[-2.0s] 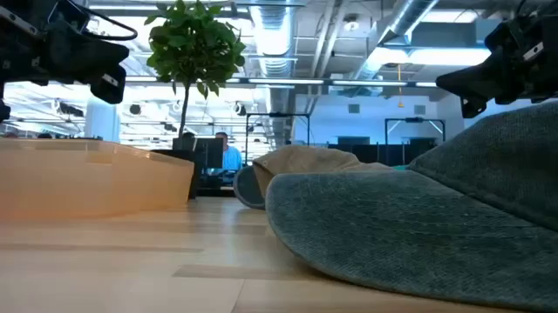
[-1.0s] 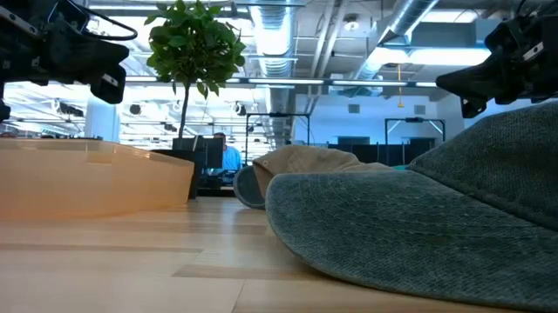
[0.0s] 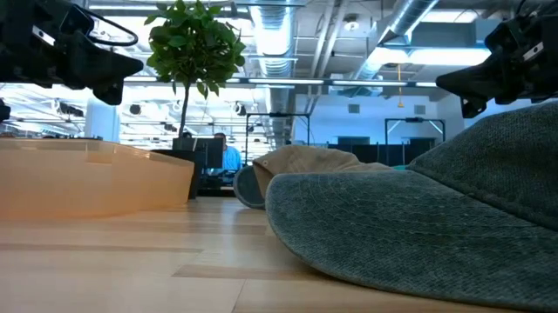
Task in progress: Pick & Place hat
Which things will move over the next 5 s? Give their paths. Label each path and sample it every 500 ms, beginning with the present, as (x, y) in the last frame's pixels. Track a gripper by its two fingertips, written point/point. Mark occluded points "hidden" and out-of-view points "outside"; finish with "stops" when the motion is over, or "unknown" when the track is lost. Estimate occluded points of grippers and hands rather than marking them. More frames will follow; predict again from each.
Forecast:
robot's left gripper: (141, 64)/(141, 64) (146, 67)/(146, 67) (199, 44)/(199, 44) (268, 12)/(268, 12) (299, 38)/(299, 38) (308, 87)/(312, 85) (292, 125)/(302, 121) (284, 173)/(295, 172) (284, 173)/(297, 171) (290, 161)/(303, 158) (271, 160)/(283, 160)

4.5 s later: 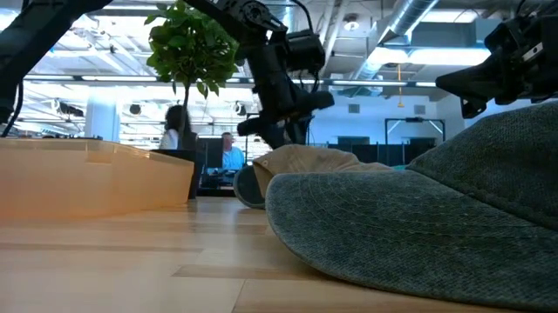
dark gray baseball cap: (281, 181) (281, 181) (281, 181) (280, 167) (278, 143) (276, 120) (276, 99) (280, 85) (284, 80) (283, 92) (295, 115)
tan baseball cap: (319, 177) (319, 177) (319, 177) (318, 171) (316, 161) (314, 151) (296, 169) (289, 179) (289, 182) (290, 183) (294, 187)
robot's left gripper: (290, 161)/(303, 158) (271, 160)/(283, 160) (269, 176)/(282, 175) (277, 176)/(277, 176) (278, 146)/(278, 146) (267, 97)/(267, 97) (261, 71)/(261, 71) (259, 57)/(259, 57) (266, 46)/(266, 46) (259, 64)/(259, 64) (272, 93)/(272, 93)
robot's right gripper: (436, 83)/(436, 83) (436, 83)/(436, 83) (436, 83)/(436, 83) (436, 83)/(436, 83) (433, 83)/(433, 83) (433, 81)/(433, 81) (433, 80)/(433, 80) (433, 80)/(433, 80) (426, 76)/(426, 76) (390, 57)/(390, 57) (378, 52)/(378, 52)

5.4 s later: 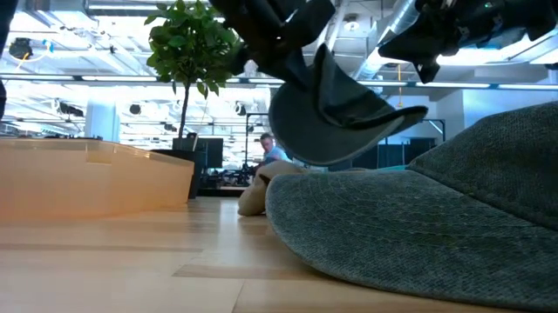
dark gray baseball cap: (338, 110) (324, 82) (300, 70) (275, 59) (272, 29) (268, 1) (263, 0) (265, 2) (276, 10) (295, 19) (313, 28)
robot's left gripper: (309, 85)/(309, 85) (296, 64)/(296, 64) (246, 64)/(246, 64) (234, 54)/(234, 54) (242, 29)/(242, 29) outside outside outside (253, 4)/outside (249, 16)/(249, 9) (249, 74)/(250, 61)
robot's right gripper: (378, 52)/(378, 52) (384, 42)/(384, 42) (382, 17)/(382, 17) (369, 18)/(369, 18) outside outside outside outside outside outside outside

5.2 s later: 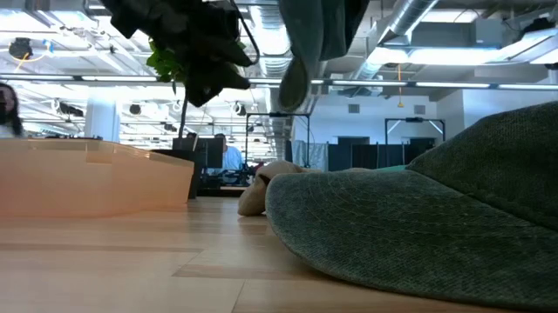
dark gray baseball cap: (321, 31) (327, 50) (359, 77) (413, 108) (432, 123) (433, 135) (431, 138) (433, 142) (431, 139) (426, 133) (429, 137)
robot's left gripper: (250, 85)/(250, 65) (238, 55)/(236, 34) (213, 28)/(210, 6) (214, 31)/(213, 12) (214, 34)/(214, 15) (214, 34)/(215, 14) (214, 34)/(215, 14) (215, 32)/(216, 12) (216, 32)/(216, 12) (217, 32)/(218, 12) (217, 35)/(219, 16)
robot's right gripper: outside (345, 32)/(345, 32) (367, 52)/(367, 52) (408, 82)/(408, 82) (423, 95)/(423, 95) (416, 115)/(416, 115) (408, 114)/(412, 118) (408, 114)/(418, 122) (406, 112)/(413, 119) (402, 101)/(403, 102) (409, 115)/(409, 116)

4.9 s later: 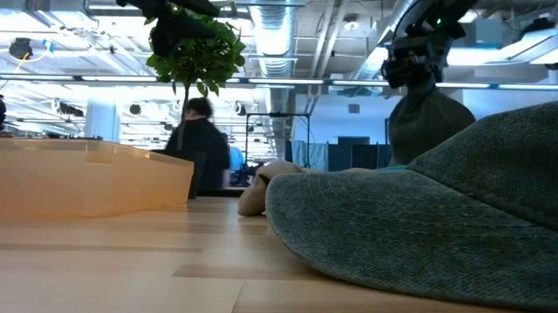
dark gray baseball cap: (429, 136) (430, 143) (430, 146) (430, 152) stops
robot's left gripper: (217, 34)/(219, 15) (217, 36)/(220, 18) (217, 36)/(220, 18) (217, 37)/(220, 18) (217, 40)/(219, 25) (207, 46)/(207, 46) (201, 40)/(201, 40) (196, 20)/(196, 20) (212, 16)/(212, 16) stops
robot's right gripper: (407, 111)/(408, 112) (412, 127)/(413, 127) (407, 124)/(412, 130) (415, 118)/(426, 119) (390, 94)/(397, 96) (332, 46)/(332, 46) (297, 52)/(297, 52) (352, 32)/(352, 32) (405, 72)/(405, 72) (368, 116)/(382, 126) (363, 156)/(401, 179)

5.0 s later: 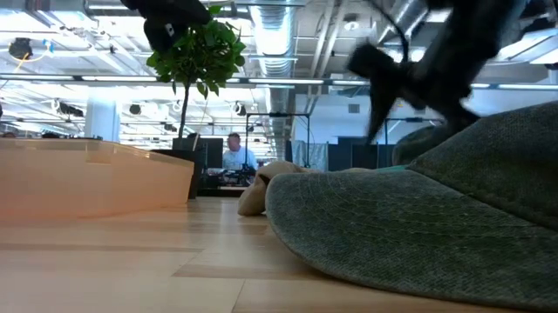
tan baseball cap: (305, 189) (302, 187) (320, 163) (364, 102) (378, 70) (326, 60) (311, 55) (320, 51) (333, 28) (344, 27) (342, 44)
robot's left gripper: (208, 18)/(208, 18) (204, 22)/(204, 22) (201, 22)/(201, 22) (209, 20)/(209, 20) (227, 5)/(227, 5) outside (260, 1)/outside outside (312, 16)/outside (313, 6)/outside (308, 4)/(308, 4)
robot's right gripper: (363, 156)/(401, 179) (315, 190)/(349, 214) (337, 166)/(339, 168) (363, 61)/(363, 62) (367, 10)/(367, 10) outside outside outside outside stops

